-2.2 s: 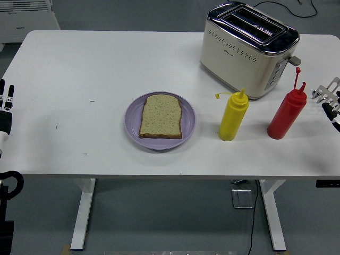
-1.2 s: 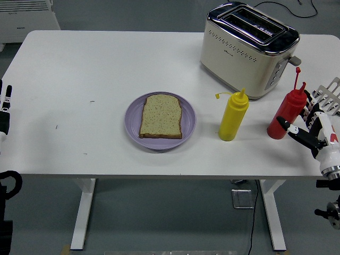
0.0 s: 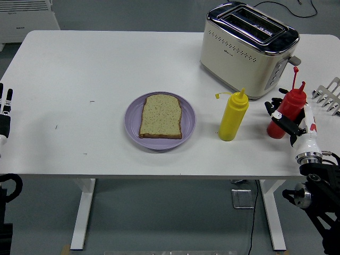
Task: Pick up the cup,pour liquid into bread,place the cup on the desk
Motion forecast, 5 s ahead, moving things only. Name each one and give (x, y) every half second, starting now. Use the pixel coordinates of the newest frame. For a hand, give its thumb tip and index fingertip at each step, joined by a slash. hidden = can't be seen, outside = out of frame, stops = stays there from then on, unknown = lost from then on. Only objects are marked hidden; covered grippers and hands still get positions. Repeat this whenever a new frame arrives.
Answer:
red squeeze bottle: (287, 112) (291, 112) (299, 104) (312, 72) (309, 18) (259, 2) (235, 10) (228, 13) (230, 4) (224, 19) (262, 15)
left robot hand: (10, 90)/(1, 84) (9, 90)/(0, 84) (8, 89)/(0, 84) (7, 88)/(0, 82) (5, 88)/(0, 82) (5, 88)/(0, 82) (4, 88)/(0, 83) stops
right robot hand: (267, 103)/(280, 90) (269, 99)/(280, 100) (278, 89)/(290, 94) (289, 55)/(302, 63) (273, 9)/(292, 12) (231, 6)/(241, 0) (216, 22)/(218, 4) (212, 29)/(210, 4) (215, 17)/(212, 0) (209, 37)/(204, 15) (231, 25)/(237, 11)

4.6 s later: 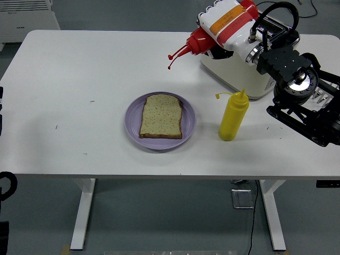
red squeeze bottle: (220, 28) (273, 11) (307, 10) (317, 39) (320, 71) (308, 95) (303, 104) (301, 108) (301, 110) (302, 110) (304, 112)
left robot hand: (1, 88)/(0, 82) (2, 89)/(0, 83) (4, 91)/(0, 85) (6, 91)/(0, 85) stops
right robot hand: (205, 51)/(199, 23) (237, 19)/(247, 9) (268, 2)/(286, 3) (294, 18)/(310, 22) (303, 51)/(318, 57) (289, 77)/(301, 85) (284, 86)/(296, 94) (283, 91)/(293, 98) (282, 95)/(289, 98) (284, 98)/(290, 95) (289, 98)/(308, 80)

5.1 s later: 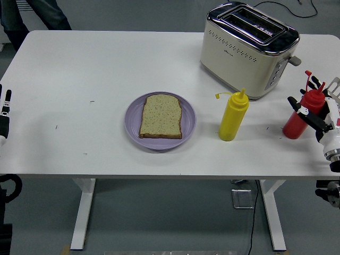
right robot hand: (290, 98)/(312, 77) (326, 75)/(339, 66) outside outside outside outside outside outside outside outside outside

